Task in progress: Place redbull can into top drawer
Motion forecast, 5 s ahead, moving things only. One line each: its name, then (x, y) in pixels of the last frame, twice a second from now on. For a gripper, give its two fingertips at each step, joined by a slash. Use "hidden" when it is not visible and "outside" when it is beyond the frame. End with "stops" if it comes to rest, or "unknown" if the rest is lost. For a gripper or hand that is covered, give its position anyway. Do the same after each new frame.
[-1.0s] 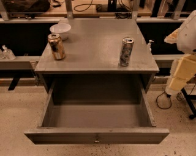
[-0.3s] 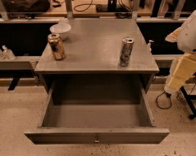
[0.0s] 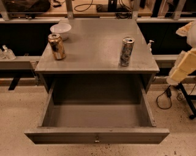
slim silver Red Bull can: (126, 52) (126, 52) (126, 52) (126, 52) (126, 52) (126, 52) (126, 52) (127, 52) (129, 49) (128, 48) (122, 50)
robot gripper: (170, 82)/(177, 32) (163, 68)/(179, 25) (148, 57)/(167, 23) (146, 56)/(165, 23) (138, 57)/(157, 27) (127, 59)/(147, 32) (122, 57)/(137, 36) (120, 53)/(129, 40) (122, 48)/(129, 42) (121, 48)/(128, 41) (114, 51)/(121, 42)

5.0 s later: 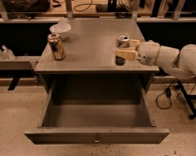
slim silver Red Bull can: (122, 50) (118, 53) (115, 63) (111, 76) (107, 90) (110, 94) (113, 98) (114, 100) (116, 103) (117, 102) (118, 104)
robot gripper: (114, 51)/(121, 42) (111, 55)/(118, 45) (108, 65)/(114, 55) (105, 78)/(110, 68) (101, 92)/(105, 82) (105, 97)/(107, 87) (107, 100)/(110, 90) (109, 103)/(112, 93) (110, 106)/(113, 95) (112, 105)/(114, 95) (114, 109)/(117, 92)

